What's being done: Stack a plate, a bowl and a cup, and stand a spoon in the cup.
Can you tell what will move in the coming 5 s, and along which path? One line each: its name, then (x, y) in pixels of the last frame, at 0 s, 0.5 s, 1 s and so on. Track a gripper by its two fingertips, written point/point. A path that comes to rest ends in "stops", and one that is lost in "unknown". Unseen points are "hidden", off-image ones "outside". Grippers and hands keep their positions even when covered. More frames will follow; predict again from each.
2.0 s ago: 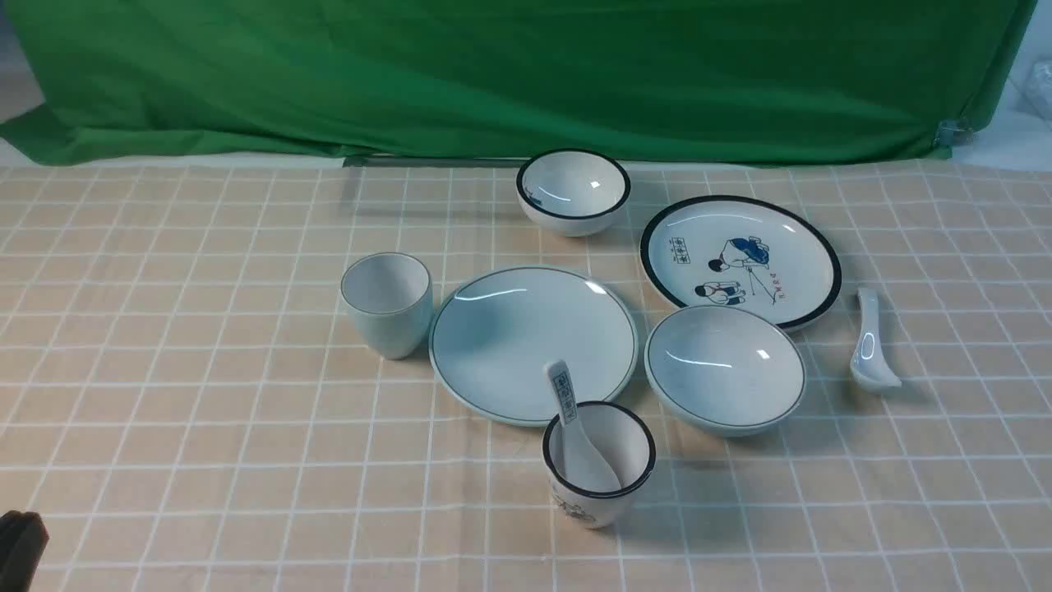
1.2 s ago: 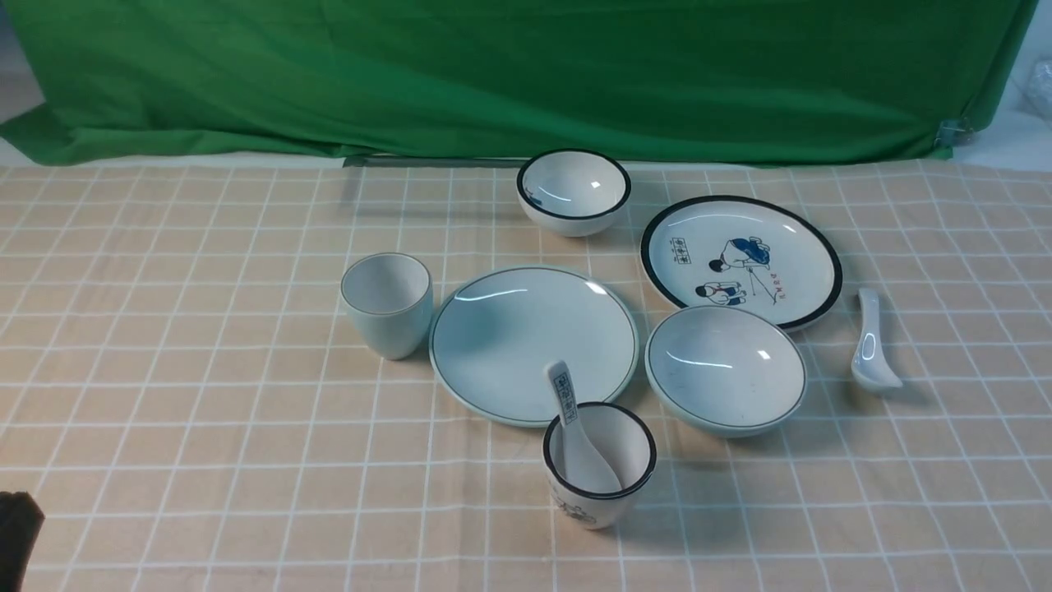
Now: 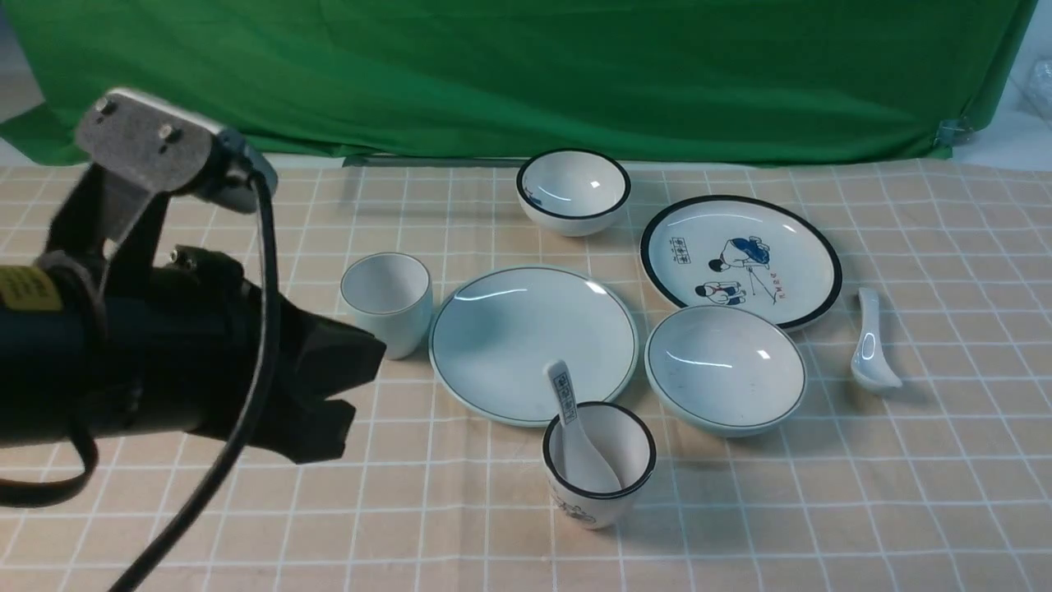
white bowl with thin rim: (725, 370) (725, 370) (725, 370) (710, 354) (635, 273) (581, 283) (553, 317) stops
robot's left gripper: (364, 354)/(365, 354) (365, 315)/(366, 316) (293, 407)/(293, 408) (266, 460)/(267, 461) (267, 461)/(267, 462) (266, 447)/(267, 448) (266, 433)/(267, 434) (266, 433)/(267, 434) (344, 371)/(346, 372) (383, 271)/(415, 307) (393, 330)/(396, 334)
robot's right gripper: outside (996, 464)/(1021, 455) (773, 402)/(802, 361) (714, 453)/(732, 407) (669, 363)/(674, 355) (531, 315)/(537, 306) (518, 354)/(525, 343) (511, 373)/(536, 332) (654, 237)/(665, 221) (867, 380)/(877, 365) (938, 478)/(952, 456)

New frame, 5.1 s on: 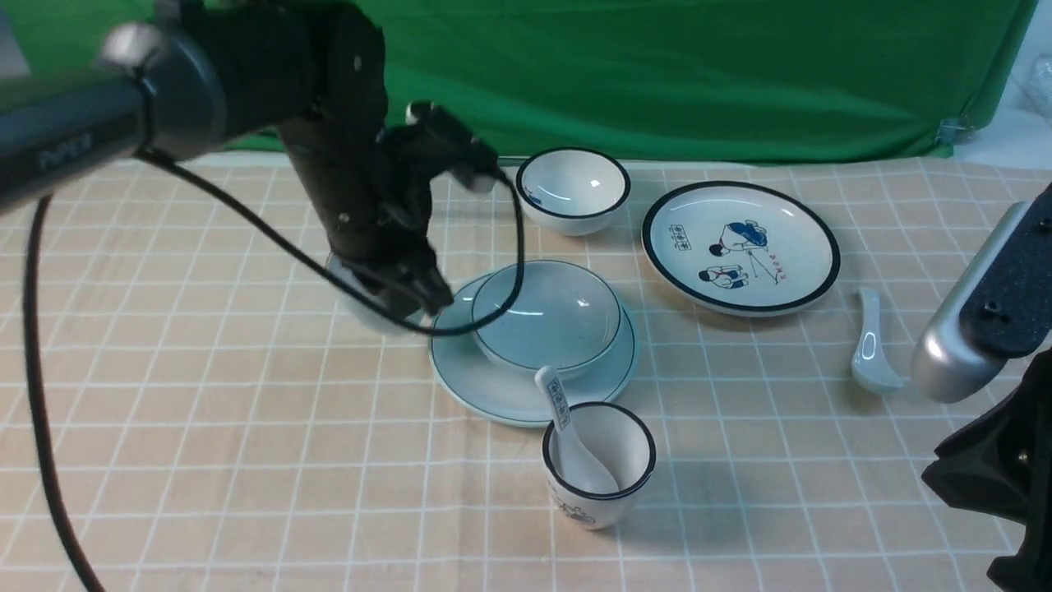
plain white cup: (373, 285) (516, 283) (537, 292) stops
plain white spoon: (873, 345) (873, 345) (873, 345) (873, 345) (888, 344) (908, 343) (927, 342) (634, 243) (552, 220) (546, 230) (544, 240)
robot's left gripper: (407, 300)/(410, 303) (545, 300)/(548, 304) (552, 317)/(557, 323) (535, 249)/(579, 289) (431, 176)/(431, 176) (325, 326)/(325, 326) (323, 335)/(323, 335) (322, 330)/(322, 330) (323, 321)/(323, 321) (323, 303)/(323, 303) (238, 271)/(238, 271)
robot's right gripper: (942, 478)/(955, 456) (968, 482)/(982, 460) (958, 472)/(979, 444) (917, 409)/(989, 385) (874, 327)/(932, 333) (847, 312)/(894, 316) (877, 305)/(897, 305) (593, 166)/(616, 158) (521, 139)/(542, 133) (521, 175)/(545, 169) (552, 170)/(596, 157)

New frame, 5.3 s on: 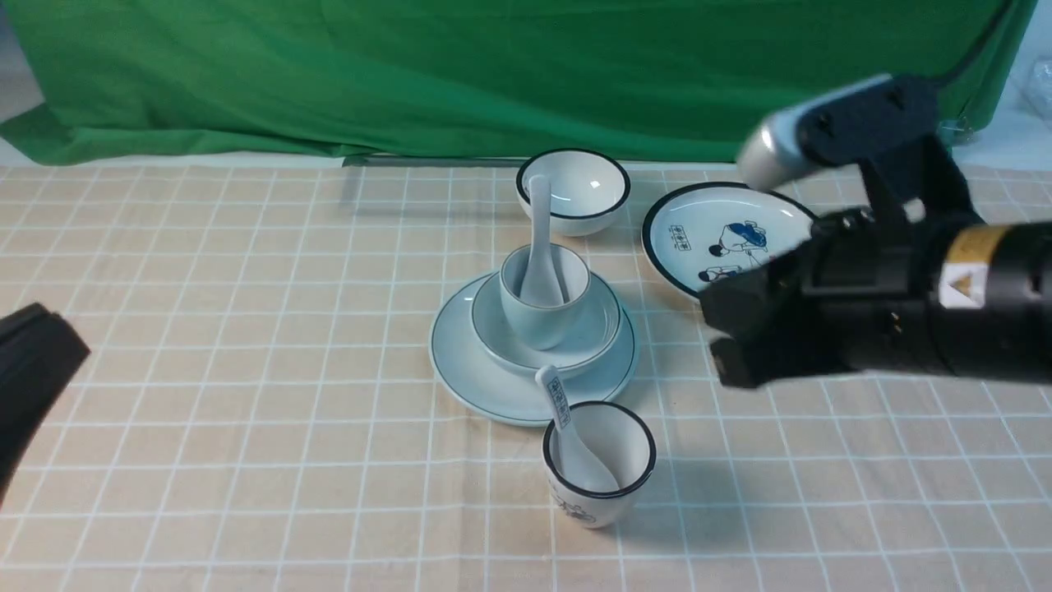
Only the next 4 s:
robot's left gripper: (63, 335)/(64, 335) (161, 464)/(162, 464) (179, 499)/(179, 500) (179, 500)/(179, 501) (179, 500)/(179, 500) (14, 405)/(15, 405) (9, 527)/(9, 527) stops
robot's right gripper: (712, 298)/(720, 294) (818, 408)/(823, 405) outside outside outside outside outside stops

